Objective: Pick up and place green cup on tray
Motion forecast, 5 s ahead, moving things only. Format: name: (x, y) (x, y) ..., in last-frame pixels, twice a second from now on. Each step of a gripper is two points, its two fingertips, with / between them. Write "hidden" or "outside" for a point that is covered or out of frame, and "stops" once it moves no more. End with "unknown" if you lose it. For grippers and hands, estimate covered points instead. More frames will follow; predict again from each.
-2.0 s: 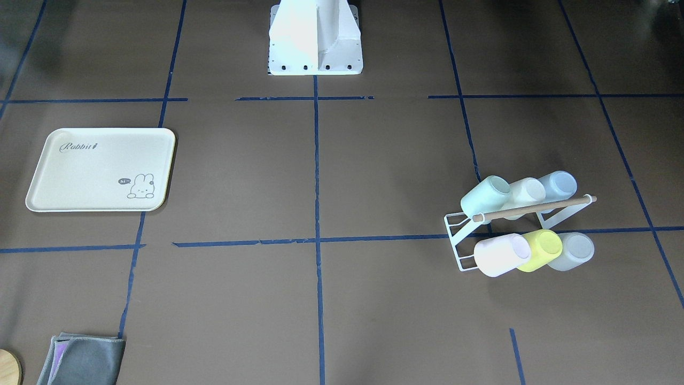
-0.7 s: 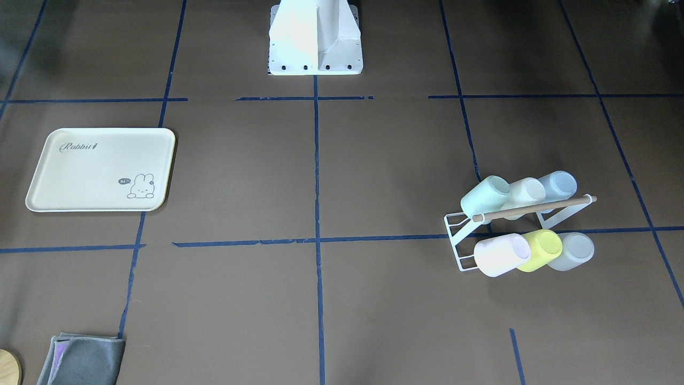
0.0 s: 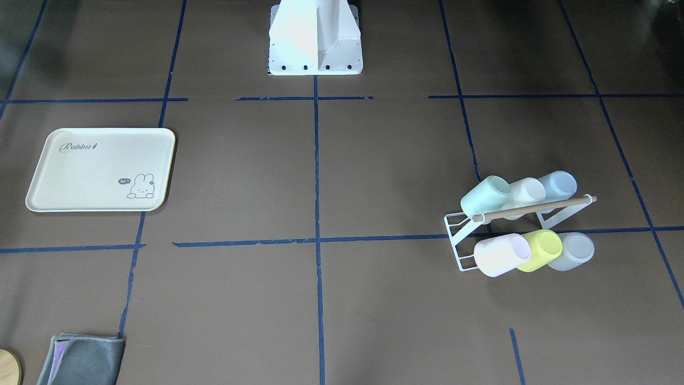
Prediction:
robot's right gripper: outside outside outside (10, 165)/outside (44, 165)/(8, 163) (57, 163)/(21, 162) (57, 163)/(21, 162) (57, 163)/(23, 162) (51, 164)/(37, 164) (48, 164)/(43, 164) (49, 164)/(47, 164)

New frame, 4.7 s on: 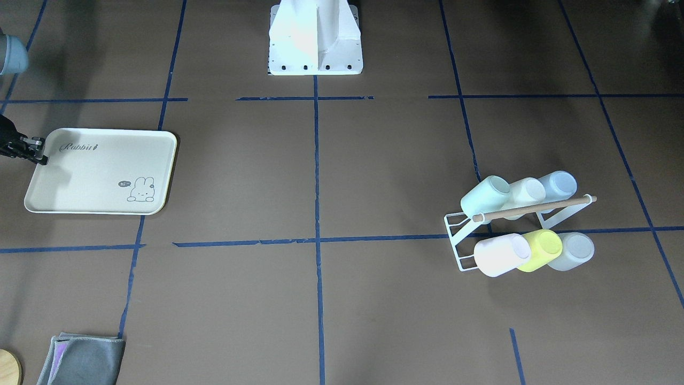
white rabbit tray: (102, 171) (121, 174) (141, 177) (187, 173) (261, 161) (303, 154) (317, 152) (318, 154) (319, 158) (320, 162) (320, 166)
robot's right gripper: (47, 164)/(45, 164) (49, 162)/(47, 162) (58, 159)/(57, 159) (128, 162)/(127, 162) (206, 154)/(205, 154) (250, 146)/(248, 146) (258, 146)/(256, 147) (259, 148)/(258, 148) (260, 151)/(258, 151) (260, 157)/(259, 157) (259, 159)/(258, 159)

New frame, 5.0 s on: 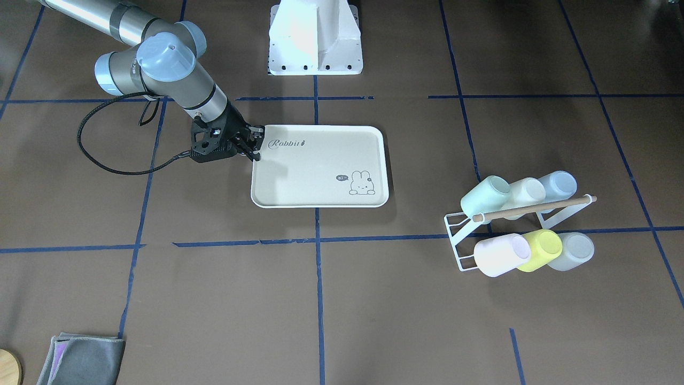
robot's left gripper: outside outside outside outside outside outside/(628, 86) (638, 111)/(584, 101) (568, 115)/(548, 101) (514, 146)/(523, 122) (484, 167)/(501, 140) (471, 184)/(490, 158)
robot's right gripper: (259, 159)/(258, 159) (267, 158)/(249, 161) (269, 156)/(236, 162) (243, 157)/(206, 159) (197, 163)/(154, 166) (151, 171)/(104, 174) (105, 177)/(54, 180) (53, 179)/outside (2, 180)/outside outside outside

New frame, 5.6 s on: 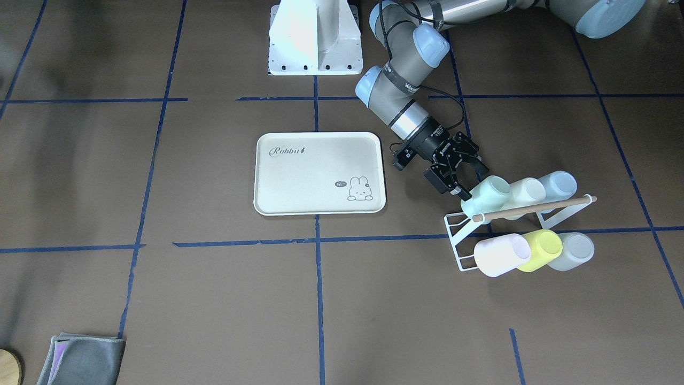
pale green cup: (485, 197) (486, 197) (487, 198) (488, 198) (493, 201) (494, 197) (495, 193) (496, 187) (498, 180) (489, 167) (473, 151)
robot's left gripper: (471, 198)/(487, 175) (480, 206)/(495, 182) (483, 215)/(496, 191) (486, 216)/(498, 195) (491, 218)/(502, 199) (494, 217)/(505, 199) (494, 211)/(505, 192) (492, 209)/(504, 189) (497, 198)/(509, 178) (507, 183)/(519, 163) (514, 148)/(519, 136)

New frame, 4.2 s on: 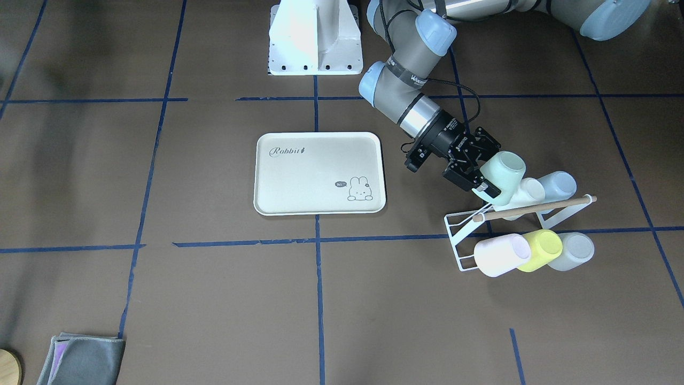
pale green cup: (499, 178) (483, 161) (467, 145) (442, 132) (383, 132) (342, 141) (323, 144) (314, 146) (315, 151) (316, 157) (316, 162)
robot's left gripper: (499, 194)/(512, 174) (511, 173)/(522, 155) (507, 142)/(506, 133) (453, 142)/(437, 137) (391, 142)/(370, 134) (340, 155)/(319, 141) (334, 159)/(314, 142) (320, 159)/(300, 142) (318, 164)/(298, 148) (321, 171)/(299, 155) (324, 176)/(303, 160)

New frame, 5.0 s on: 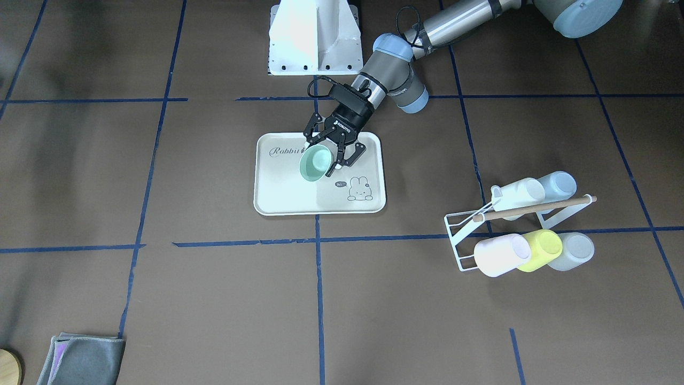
robot's left gripper: (325, 176)/(303, 160) (328, 178)/(304, 162) (329, 179)/(304, 161) (331, 180)/(304, 162) (335, 182)/(304, 161) (333, 181)/(302, 160) (325, 168)/(292, 144) (350, 179)/(312, 155) (444, 205)/(398, 177) (638, 208)/(582, 180) outside

